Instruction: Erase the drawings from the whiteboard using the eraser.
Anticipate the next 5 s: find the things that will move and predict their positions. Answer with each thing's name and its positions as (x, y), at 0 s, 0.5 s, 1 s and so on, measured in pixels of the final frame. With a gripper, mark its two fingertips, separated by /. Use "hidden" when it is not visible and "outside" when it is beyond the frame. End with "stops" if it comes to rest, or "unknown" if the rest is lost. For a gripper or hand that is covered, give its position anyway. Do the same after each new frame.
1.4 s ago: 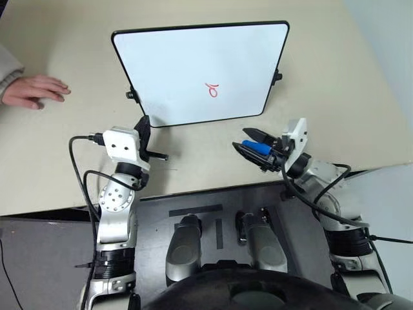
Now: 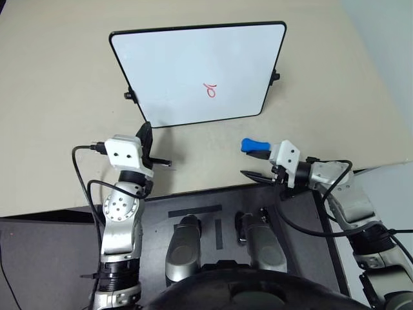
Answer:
blue bone-shaped eraser: (256, 146) (255, 145) (254, 145) (253, 145) (235, 121) (216, 92) (213, 93) (213, 94) (203, 64) (197, 101) (216, 127)
left gripper: (147, 122)/(150, 122) (148, 120)/(151, 120) (148, 118)/(151, 118) (148, 116)/(151, 116) (149, 115)/(151, 115) stops
right gripper: (240, 171)/(246, 153) (243, 164)/(248, 150) (245, 156)/(249, 147) (247, 149)/(250, 145) (229, 126)/(232, 121) (210, 98)/(213, 94) (207, 99)/(209, 95) (206, 100)/(209, 96) (196, 72)/(199, 68) (192, 107)/(194, 103) (211, 134)/(213, 127)

